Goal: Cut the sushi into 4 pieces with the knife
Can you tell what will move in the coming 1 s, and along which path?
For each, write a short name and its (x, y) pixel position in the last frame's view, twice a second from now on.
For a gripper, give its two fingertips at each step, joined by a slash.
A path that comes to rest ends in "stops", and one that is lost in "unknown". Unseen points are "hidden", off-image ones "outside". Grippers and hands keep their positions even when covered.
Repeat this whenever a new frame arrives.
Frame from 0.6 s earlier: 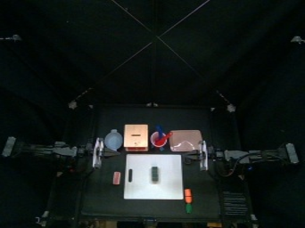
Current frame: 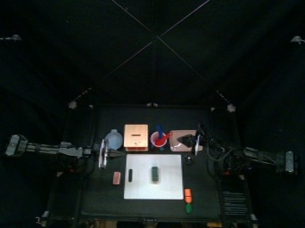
right gripper: (177, 139)/(177, 139) (178, 130)/(176, 128) (170, 134)/(167, 130)

